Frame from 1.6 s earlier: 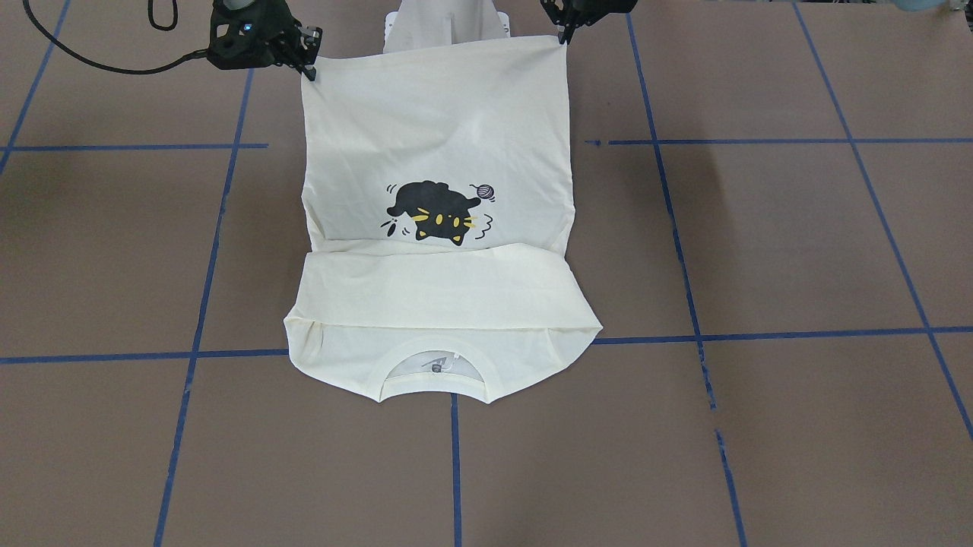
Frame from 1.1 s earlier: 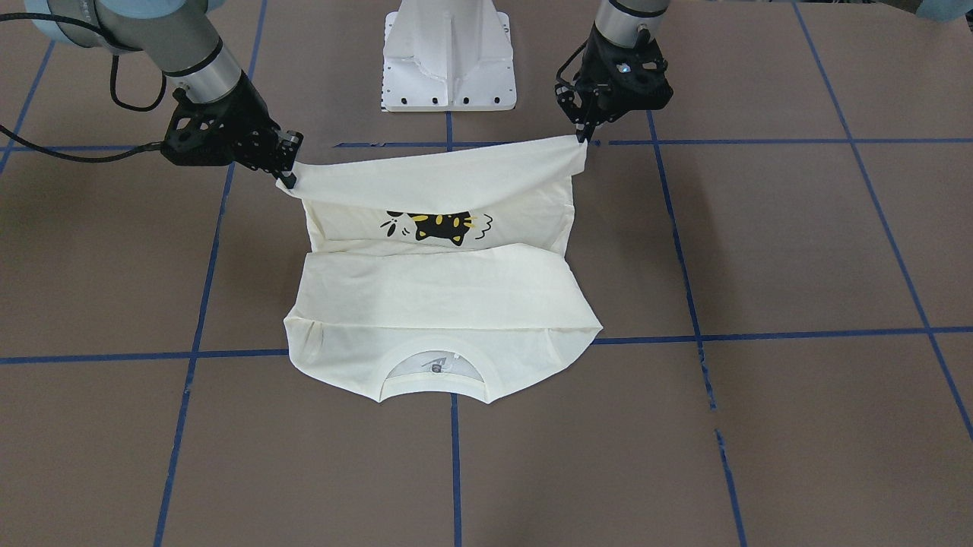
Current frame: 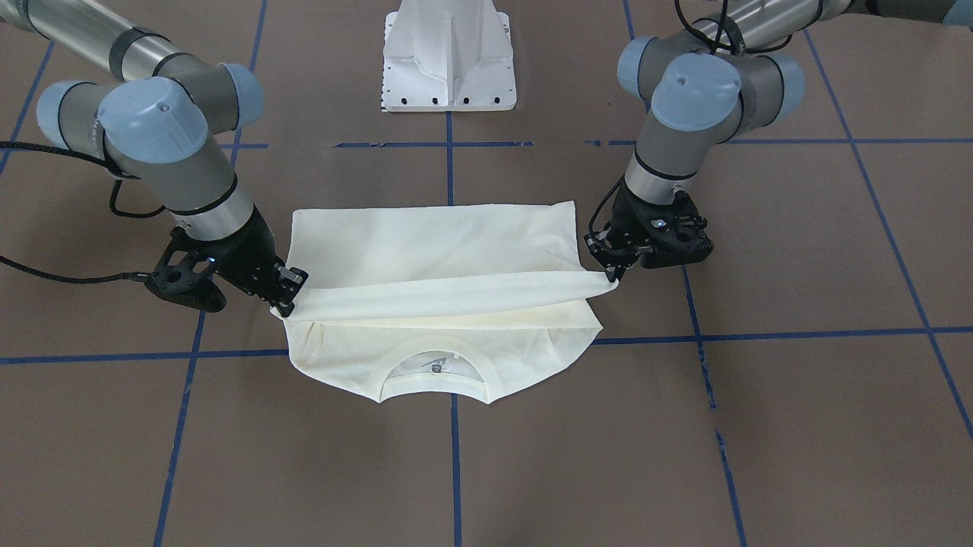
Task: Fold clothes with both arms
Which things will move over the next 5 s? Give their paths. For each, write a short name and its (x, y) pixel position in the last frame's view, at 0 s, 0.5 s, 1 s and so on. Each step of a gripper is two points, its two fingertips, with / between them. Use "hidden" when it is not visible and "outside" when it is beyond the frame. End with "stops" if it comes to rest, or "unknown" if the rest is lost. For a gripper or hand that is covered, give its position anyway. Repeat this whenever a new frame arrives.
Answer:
white cat-print T-shirt: (441, 298) (441, 297) (441, 295) (441, 293) (441, 285) (441, 270) (441, 255) (440, 271) (440, 287) (439, 302) (437, 308)
robot's left gripper: (613, 278)/(611, 279) (609, 272)/(608, 272) (608, 217)/(607, 217) (615, 194)/(613, 194) (617, 180)/(616, 180) (597, 104)/(596, 104) (591, 103)/(589, 103) (601, 151)/(600, 151) (607, 230)/(605, 230) (627, 326)/(626, 327) (621, 364)/(620, 364)
robot's right gripper: (289, 311)/(288, 311) (294, 321)/(293, 320) (285, 277)/(284, 276) (260, 243)/(258, 243) (248, 244)/(246, 243) (233, 176)/(232, 176) (250, 189)/(249, 189) (261, 250)/(260, 250) (245, 282)/(243, 282) (255, 320)/(254, 320) (258, 347)/(257, 347)

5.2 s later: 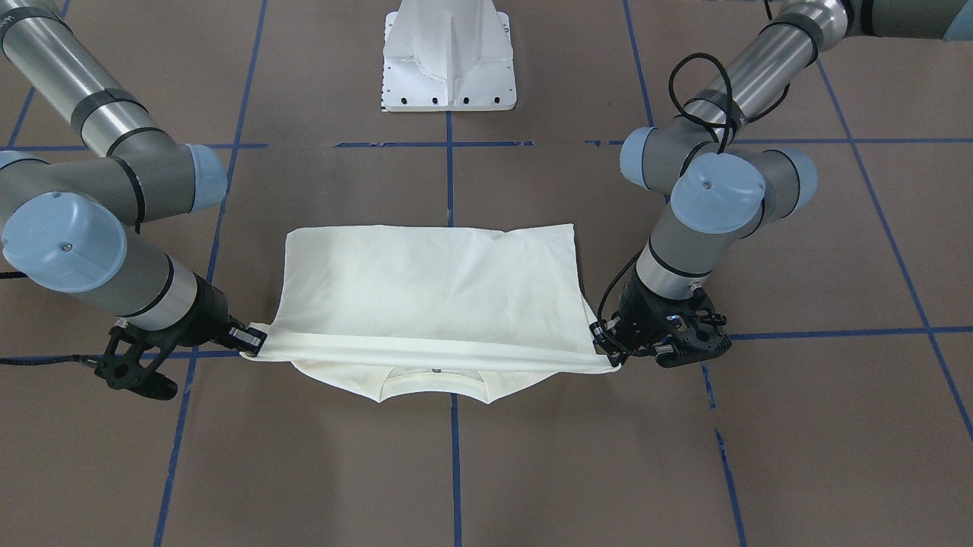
white cat-print T-shirt: (436, 308) (435, 310) (435, 310) (436, 311) (436, 311) (436, 311) (436, 311) (420, 289) (397, 259) (380, 237) (380, 237)
robot's left gripper: (615, 362)/(613, 362) (604, 343)/(602, 343) (612, 322)/(591, 325) (629, 308)/(577, 313) (629, 299)/(575, 305) (630, 297)/(576, 303) (630, 296)/(576, 301) (634, 296)/(580, 302) (638, 295)/(585, 301) (634, 275)/(581, 280) (560, 205)/(519, 214)
robot's right gripper: (258, 349)/(257, 349) (284, 344)/(269, 339) (309, 333)/(259, 320) (309, 271)/(258, 263) (314, 245)/(268, 240) (305, 247)/(288, 246) (294, 249)/(293, 249) (308, 205)/(307, 205) (290, 138)/(289, 138) (294, 115)/(279, 116) (315, 132)/(266, 137)

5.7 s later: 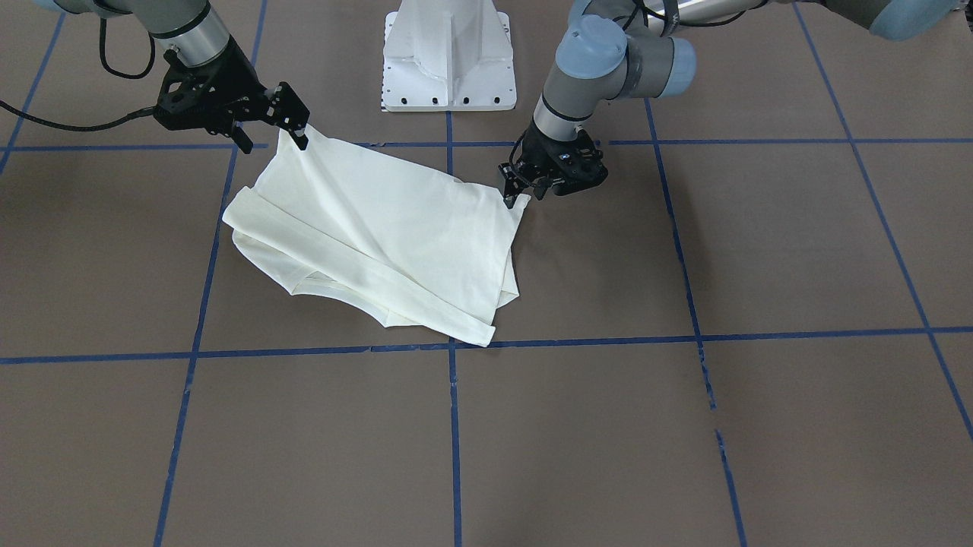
white cat-print T-shirt: (380, 237) (380, 237) (385, 238) (390, 239) (400, 247) (436, 286) (471, 325) (476, 334) (481, 343) stops
robot's left gripper: (536, 199)/(508, 206) (533, 201)/(509, 207) (526, 206)/(512, 210) (523, 208)/(522, 208) (566, 237)/(565, 237) (566, 351)/(565, 351) (586, 438)/(585, 438) (602, 449)/(583, 450) (644, 401)/(586, 400) (668, 310)/(607, 307) (677, 285)/(618, 281)
robot's right gripper: (305, 148)/(254, 152) (303, 153)/(253, 156) (302, 154)/(252, 157) (302, 156)/(251, 159) (299, 158)/(249, 160) (291, 170)/(240, 170) (288, 175)/(237, 175) (305, 187)/(254, 187) (369, 203)/(317, 207) (433, 202)/(380, 212) (463, 186)/(423, 203)

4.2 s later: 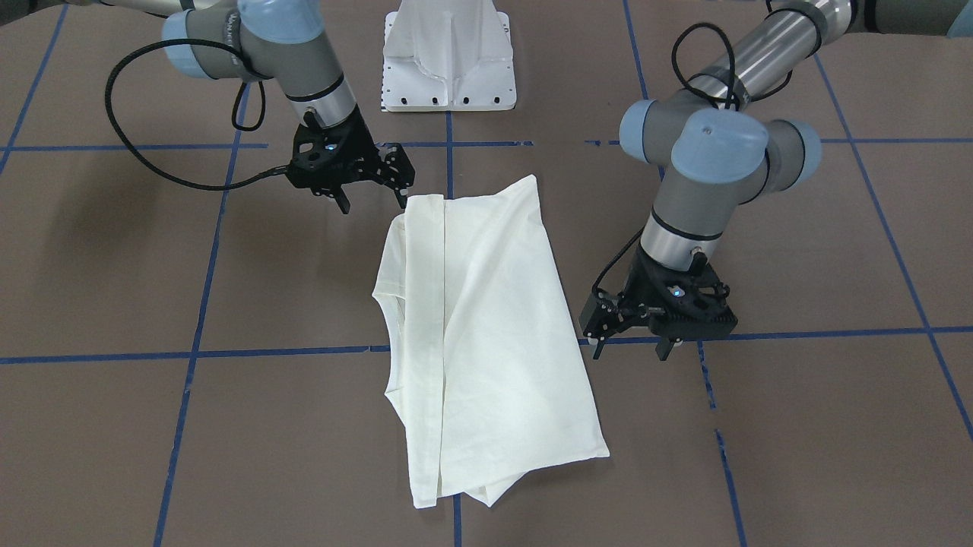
white cat-print T-shirt: (483, 346) (483, 346) (483, 346) (483, 346) (483, 346) (483, 346) (462, 333) (441, 321) stops
robot's left gripper: (657, 358)/(596, 356) (674, 291)/(614, 287) (678, 284)/(619, 281) (676, 283)/(617, 280) (675, 284)/(617, 281) (674, 284)/(616, 281) (670, 284)/(613, 280) (667, 287)/(610, 284) (626, 257)/(573, 255) (543, 191)/(499, 194) (515, 188)/(482, 192)
robot's right gripper: (403, 207)/(350, 212) (452, 194)/(403, 208) (463, 189)/(427, 206) (456, 198)/(435, 208) (444, 208)/(442, 209) (430, 214)/(430, 215) (345, 199)/(344, 199) (329, 186)/(314, 188) (355, 198)/(304, 206) stops

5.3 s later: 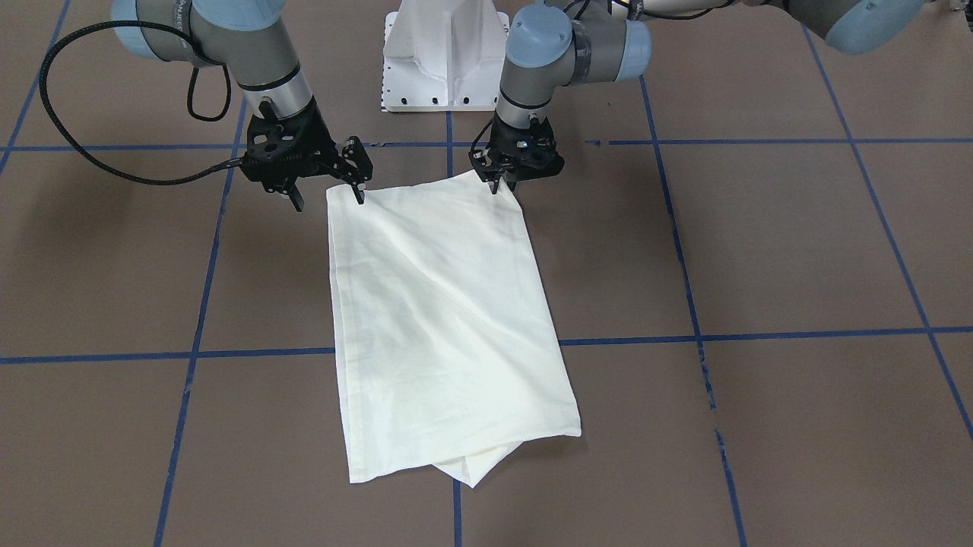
robot's left gripper: (511, 189)/(492, 192) (507, 183)/(496, 184) (505, 181)/(494, 182) (504, 180)/(494, 181) (515, 173)/(515, 173) stops
robot's right gripper: (361, 202)/(305, 209) (361, 202)/(305, 209) (360, 203)/(305, 210) (360, 203)/(305, 210) (362, 203)/(307, 208) (383, 203)/(335, 197) (413, 211)/(370, 196) (420, 206)/(380, 186) (422, 205)/(382, 184) (428, 212)/(389, 190) (424, 214)/(385, 192)

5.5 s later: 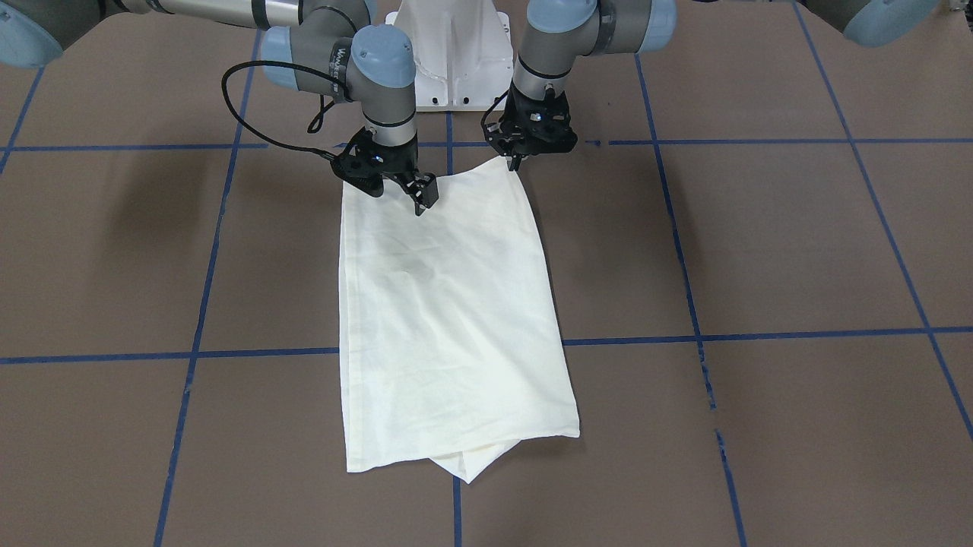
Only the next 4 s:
white cat-print T-shirt: (452, 318) (452, 318) (452, 315) (452, 313) (452, 310) (452, 310) (452, 310) (450, 303) (439, 263)
robot's left gripper: (512, 169)/(512, 169) (512, 169)/(511, 169) (512, 169)/(511, 169) (509, 168)/(508, 168) (507, 168)/(507, 168) (506, 168)/(505, 168) (503, 167)/(502, 167) (500, 156)/(500, 156) (495, 117)/(494, 117)
robot's right gripper: (420, 213)/(381, 190) (417, 208)/(379, 186) (422, 203)/(384, 180) (424, 201)/(387, 179) (420, 202)/(391, 184) (413, 203)/(398, 194) (407, 195)/(406, 194) (399, 181)/(397, 181) (406, 132)/(404, 131)

